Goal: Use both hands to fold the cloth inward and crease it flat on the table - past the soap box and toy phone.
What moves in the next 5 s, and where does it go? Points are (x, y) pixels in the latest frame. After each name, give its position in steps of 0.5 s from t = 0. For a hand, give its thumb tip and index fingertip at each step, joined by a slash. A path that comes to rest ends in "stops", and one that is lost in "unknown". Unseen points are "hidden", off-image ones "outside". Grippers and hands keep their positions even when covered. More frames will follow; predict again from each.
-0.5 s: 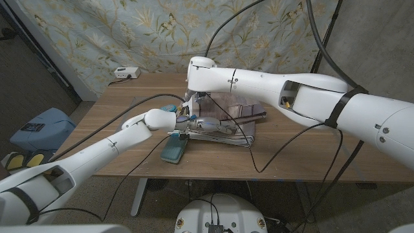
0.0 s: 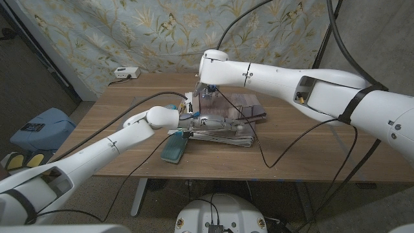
left hand: (229, 120)/(245, 124) (228, 117)/(242, 119) (227, 114)/(240, 113) (225, 115)/(237, 114) (223, 117)/(234, 118) (221, 118)/(232, 121) stops
right hand: (200, 96)/(194, 96) (209, 92)/(202, 92) (217, 88)/(210, 88) (222, 84)/(215, 83) (225, 81)/(218, 77) (228, 78)/(221, 73) (231, 76)/(224, 72) (232, 76)/(224, 73) (228, 81)/(219, 78) (224, 88)/(213, 85) (220, 95)/(208, 92)

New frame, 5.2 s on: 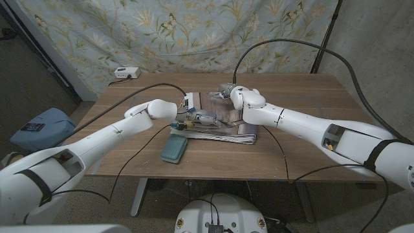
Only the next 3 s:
left hand: (219, 118)/(234, 124) (219, 118)/(233, 123) (218, 117)/(232, 123) (215, 115)/(229, 120) (212, 113)/(226, 114) (208, 111)/(223, 111) (204, 110)/(220, 109)
right hand: (218, 98)/(206, 95) (217, 102)/(205, 97) (216, 104)/(203, 99) (214, 102)/(201, 96) (213, 98)/(201, 91) (213, 93)/(201, 87) (213, 91)/(201, 83)

